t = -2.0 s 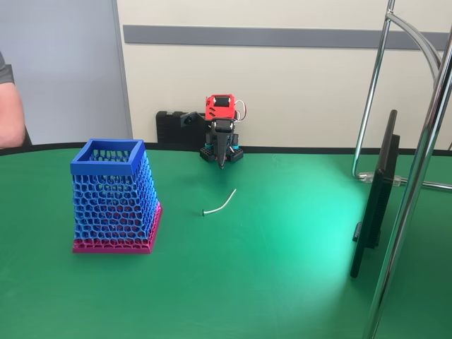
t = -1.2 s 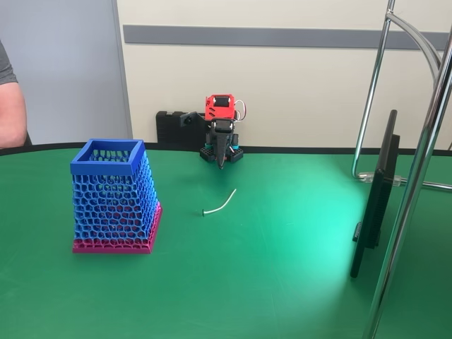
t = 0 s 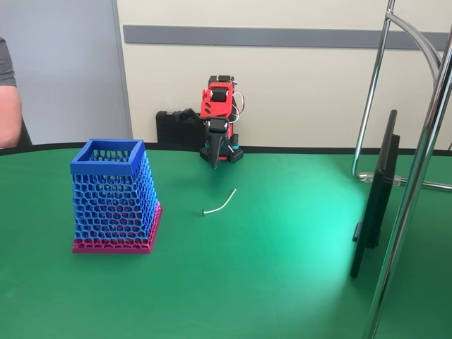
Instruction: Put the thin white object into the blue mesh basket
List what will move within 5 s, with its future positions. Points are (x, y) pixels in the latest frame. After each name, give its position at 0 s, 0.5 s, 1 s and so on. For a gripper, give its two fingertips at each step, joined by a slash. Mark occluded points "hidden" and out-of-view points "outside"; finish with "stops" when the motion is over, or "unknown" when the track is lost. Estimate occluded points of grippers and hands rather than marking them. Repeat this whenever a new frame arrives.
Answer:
gripper: (214, 170)/(214, 170) (205, 171)/(205, 171) (201, 178)/(202, 178) (207, 189)/(207, 189) (207, 198)/(207, 199) (210, 204)/(213, 207) (210, 206)/(214, 211) (206, 209)/(209, 214) (206, 212)/(209, 215) (205, 212)/(206, 212) (204, 211)/(204, 212)

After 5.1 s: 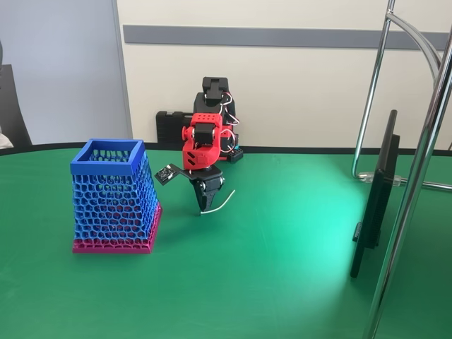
thin white cable: (220, 206) (220, 206) (219, 205) (215, 205) (208, 199) (194, 183) (164, 131) (123, 80) (111, 110) (121, 144) (124, 175)
gripper: (204, 211)/(204, 212) (204, 212)/(206, 215) (205, 213)/(206, 215) (202, 212)/(203, 213) (200, 211)/(200, 211) (187, 188)/(187, 188) (154, 117)/(155, 116) (118, 52)/(119, 52) (100, 83)/(101, 83) (102, 133)/(103, 133) (126, 135)/(132, 134)

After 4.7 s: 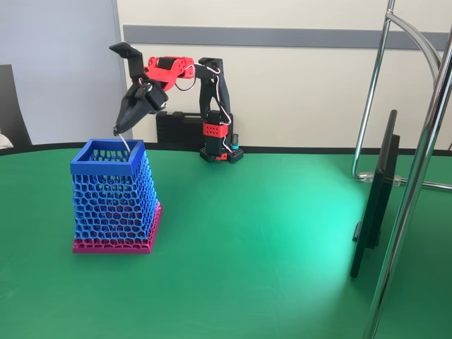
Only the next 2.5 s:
thin white cable: (129, 153) (121, 190) (112, 226) (111, 234) stops
gripper: (114, 136)/(115, 136) (137, 132)/(145, 131) (181, 127)/(181, 127) (212, 150)/(212, 150) (219, 172)/(219, 172) (219, 171)/(219, 171)

